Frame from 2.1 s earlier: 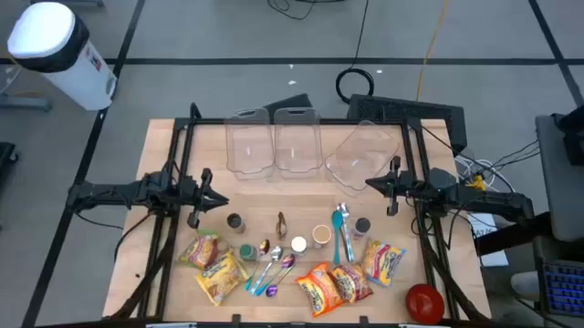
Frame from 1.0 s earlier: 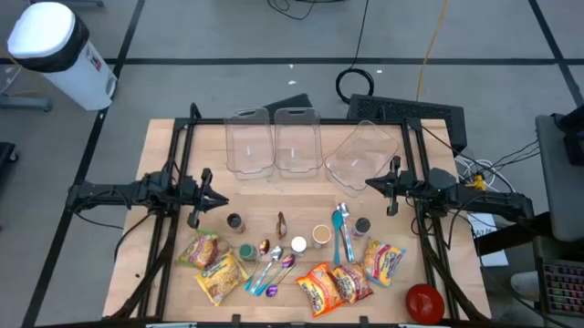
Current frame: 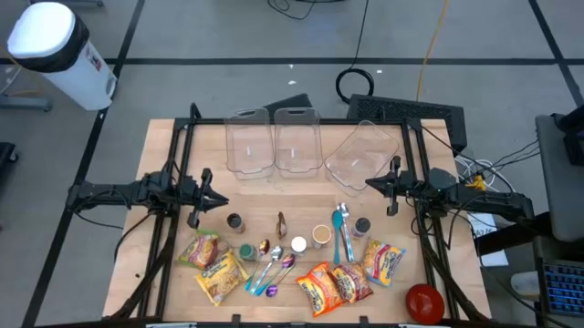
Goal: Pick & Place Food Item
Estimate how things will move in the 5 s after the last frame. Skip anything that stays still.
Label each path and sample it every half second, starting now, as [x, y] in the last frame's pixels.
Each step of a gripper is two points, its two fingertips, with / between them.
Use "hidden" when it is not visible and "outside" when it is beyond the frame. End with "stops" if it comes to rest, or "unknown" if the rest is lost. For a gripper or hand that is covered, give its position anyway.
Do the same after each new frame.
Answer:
robot's left gripper: [230, 202]/[229, 204] [229, 202]/[229, 204] [230, 202]/[229, 204] [230, 202]/[229, 204] [230, 202]/[229, 204] [223, 195]/[222, 198] [224, 196]/[223, 198] [224, 187]/[223, 190] [224, 177]/[224, 179] [227, 181]/[227, 194] [235, 205]/[236, 223]

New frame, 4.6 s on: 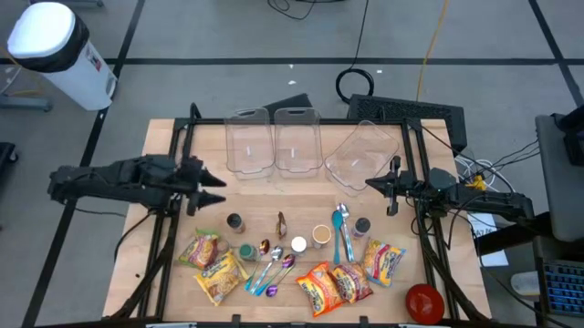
black-capped spice bottle: [236, 223] [236, 223] [236, 223] [237, 216] [240, 178] [248, 130] [254, 120] [259, 121] stops
robot's left gripper: [229, 188]/[228, 202] [235, 208]/[236, 226] [235, 214]/[237, 233] [236, 214]/[237, 225] [239, 169]/[243, 183] [237, 113]/[243, 123] [253, 117]/[260, 124] [258, 121]/[265, 128] [254, 118]/[264, 129] [242, 105]/[254, 119] [228, 145]/[235, 163]

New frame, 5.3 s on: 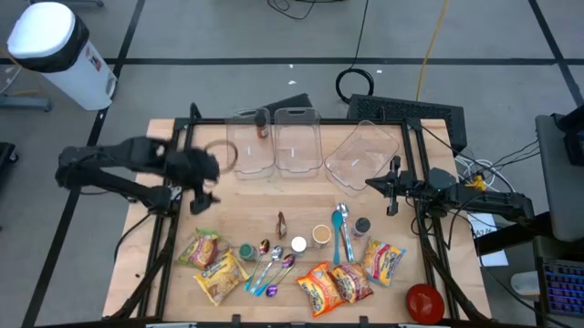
small clear shaker: [224, 248] [224, 248] [224, 248] hidden hidden hidden hidden hidden hidden [238, 196] [235, 139]
robot's left gripper: [216, 185]/[220, 205] [213, 227]/[220, 242] [220, 233]/[222, 252] [225, 229]/[223, 249] [225, 234]/[223, 249] [226, 235]/[225, 248] [228, 231]/[226, 247] [231, 234]/[228, 246] [230, 226]/[229, 237] [239, 176]/[240, 188] [232, 117]/[238, 127]

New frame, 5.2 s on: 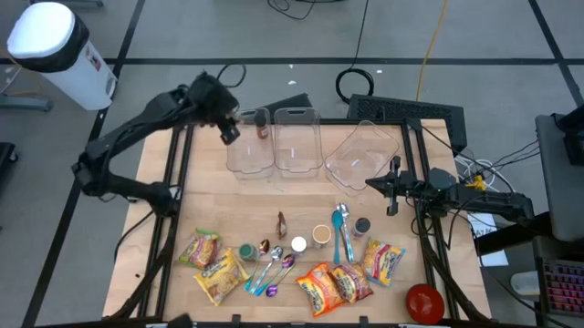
small clear shaker: [234, 117] [240, 118] hidden hidden hidden hidden [243, 132] stops
robot's left gripper: [232, 112]/[238, 120] [237, 117]/[243, 124] [240, 127]/[246, 132] [240, 127]/[246, 133] [237, 126]/[246, 134] [232, 115]/[243, 124] [200, 136]/[213, 143] [202, 156]/[215, 162] [208, 155]/[221, 162] [208, 155]/[220, 162] [217, 142]/[225, 153]

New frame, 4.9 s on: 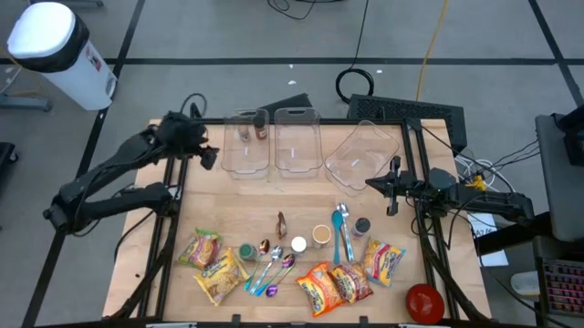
green-capped spice jar: [248, 252] [248, 252] [248, 252] hidden hidden hidden hidden [252, 188] [255, 159] [259, 130] [259, 132]
robot's left gripper: [211, 140]/[220, 150] [232, 159]/[236, 170] [244, 200]/[234, 216] [245, 224]/[237, 243] [250, 241]/[241, 258] [254, 242]/[249, 258] [254, 235]/[251, 249] [249, 170]/[249, 185] [243, 127]/[246, 139] [256, 125]/[258, 136] [257, 128]/[261, 137]

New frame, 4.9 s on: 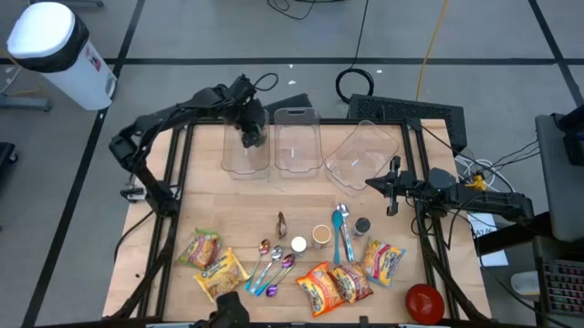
green-capped spice jar: [259, 130] [259, 138] stops
small brown packet: [281, 225] [281, 225] [281, 225] [281, 225] [281, 225] [281, 225] [281, 225] [281, 225] [281, 225] [272, 210] [262, 195]
robot's left gripper: [256, 126]/[259, 136] [256, 134]/[260, 144] [260, 131]/[264, 143] [256, 124]/[262, 138] [261, 148]/[264, 162] [268, 194]/[270, 208] [271, 201]/[277, 213] [276, 208]/[283, 220] [274, 214]/[281, 225] [271, 215]/[272, 217] [265, 197]/[265, 197]

